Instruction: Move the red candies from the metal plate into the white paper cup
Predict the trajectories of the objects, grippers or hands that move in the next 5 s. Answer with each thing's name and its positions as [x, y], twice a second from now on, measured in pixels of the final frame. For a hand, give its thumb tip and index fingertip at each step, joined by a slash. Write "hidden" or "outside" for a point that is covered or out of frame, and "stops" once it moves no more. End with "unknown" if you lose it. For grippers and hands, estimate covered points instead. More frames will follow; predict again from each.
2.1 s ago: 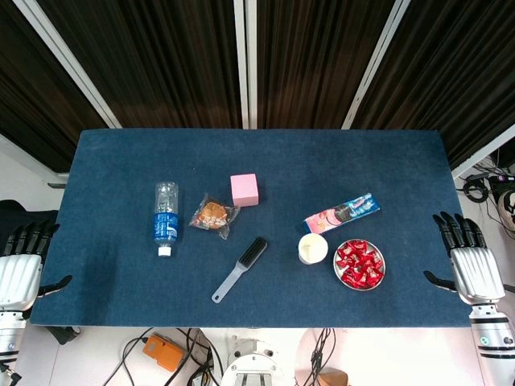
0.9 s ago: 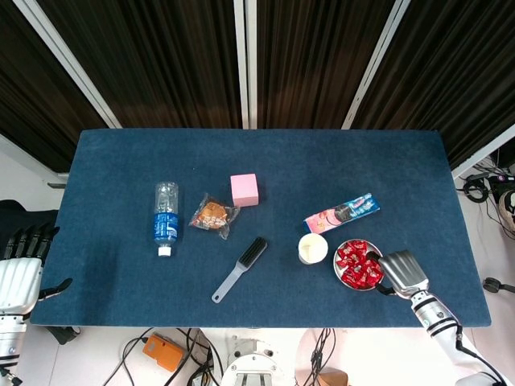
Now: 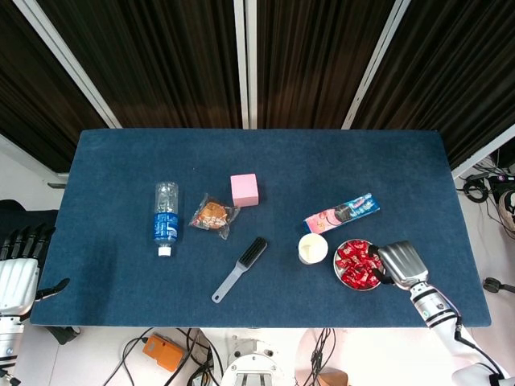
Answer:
red wrapped candy: [375, 261] [324, 242] [311, 252] stops
red wrapped candy: [365, 256] hidden hidden [365, 256] [365, 256] [364, 256] [362, 253] [350, 248] [316, 247] [313, 253] [313, 253]
right robot hand: [373, 270]/[370, 253] [328, 250]/[323, 235] [319, 257]/[308, 236] [363, 261]/[354, 233] [364, 264]/[358, 241] [363, 262]/[359, 244] [359, 259]/[359, 246] [349, 254]/[345, 240] [317, 253]/[311, 240] [347, 258]/[334, 227] [366, 255]/[364, 234]

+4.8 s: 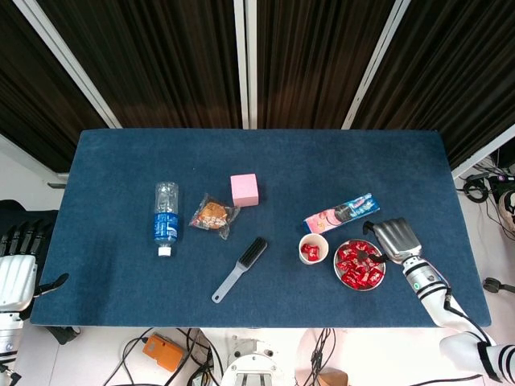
red wrapped candy: [360, 245] [360, 245] [361, 246] [361, 246] [354, 239] [323, 241] [310, 248] stops
red wrapped candy: [345, 253] [345, 253] [345, 253] [345, 253] [345, 253] [345, 253] hidden [345, 253] [345, 253] [346, 251] [327, 248]
right robot hand: [368, 256]/[365, 232] [365, 254]/[362, 238] [361, 254]/[360, 239] [359, 253]/[358, 240] [355, 245]/[354, 233] [325, 246]/[322, 234] [321, 253]/[307, 224] [358, 258]/[353, 239] [354, 260]/[346, 242] [348, 256]/[344, 244] [328, 253]/[323, 241]

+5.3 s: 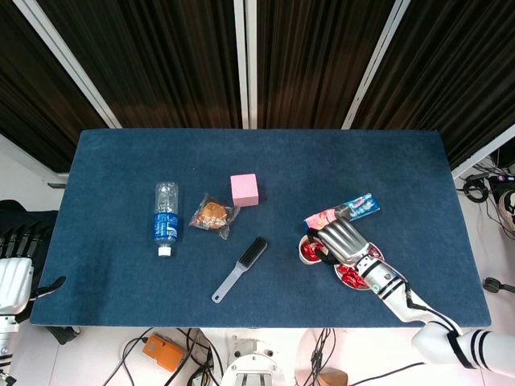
red wrapped candy: [345, 267] [345, 267] [345, 267] [345, 266] [345, 258] [331, 250] [319, 248] stops
right robot hand: [316, 251]/[311, 240] [340, 255]/[331, 234] [353, 268]/[347, 254] [349, 270]/[344, 257] [348, 262]/[345, 251] [334, 254]/[331, 242] [337, 254]/[331, 239] [357, 258]/[349, 237] [366, 267]/[356, 246] [361, 269]/[352, 251] [359, 267]/[353, 250]

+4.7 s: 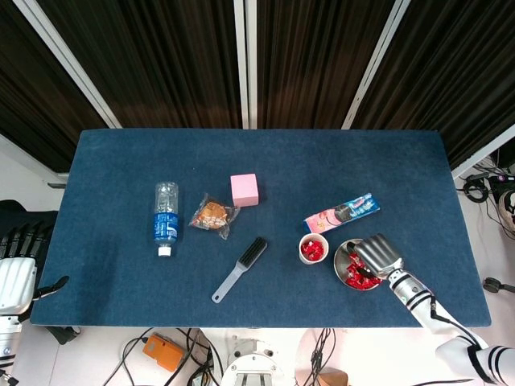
red wrapped candy: [356, 260] [360, 257] [343, 240] [320, 242] [314, 244] stops
red wrapped candy: [353, 272] [351, 271] [351, 271] [351, 271] [351, 271] [351, 271] [350, 270] [350, 269] [342, 257] [322, 249] [313, 248]
right robot hand: [358, 269]/[351, 252] [359, 265]/[354, 249] [343, 250]/[339, 232] [322, 251]/[315, 236] [327, 252]/[316, 233] [354, 269]/[344, 251] [359, 277]/[349, 259] [354, 276]/[345, 260] [347, 264]/[339, 249] [328, 257]/[319, 241] [319, 258]/[309, 239]

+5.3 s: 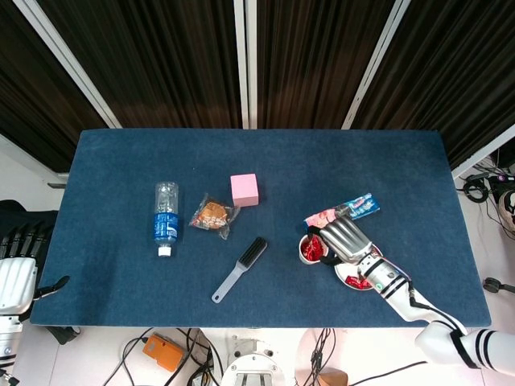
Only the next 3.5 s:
red wrapped candy: hidden [368, 261] [368, 261] [367, 260] [365, 259] [340, 246] [310, 242] [307, 245]
right robot hand: [320, 258]/[310, 237] [374, 260]/[367, 236] [380, 266]/[371, 244] [373, 267]/[365, 248] [366, 266]/[360, 252] [338, 253]/[334, 239] [312, 251]/[304, 236] [311, 253]/[301, 238]

